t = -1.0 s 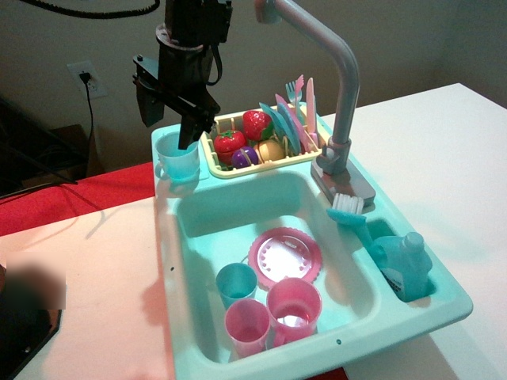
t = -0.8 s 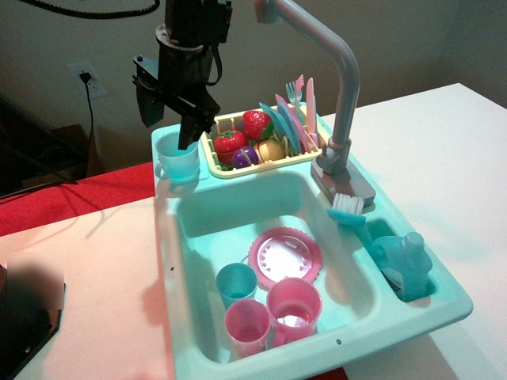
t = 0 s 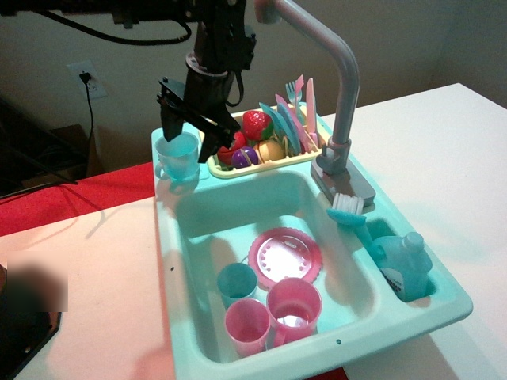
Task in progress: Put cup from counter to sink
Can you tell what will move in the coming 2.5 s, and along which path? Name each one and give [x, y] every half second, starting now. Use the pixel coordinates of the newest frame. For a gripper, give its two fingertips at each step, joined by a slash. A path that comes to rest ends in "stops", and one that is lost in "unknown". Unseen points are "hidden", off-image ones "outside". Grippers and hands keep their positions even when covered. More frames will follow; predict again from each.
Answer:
light blue plastic mug: [177, 158] [176, 161] [173, 166] [186, 186] [198, 206] [211, 226]
black robot gripper: [169, 141]/[201, 162] [171, 158]/[197, 187] [175, 169]/[189, 191] [189, 190]/[201, 211] [202, 212]/[213, 230] [216, 234]/[224, 250]

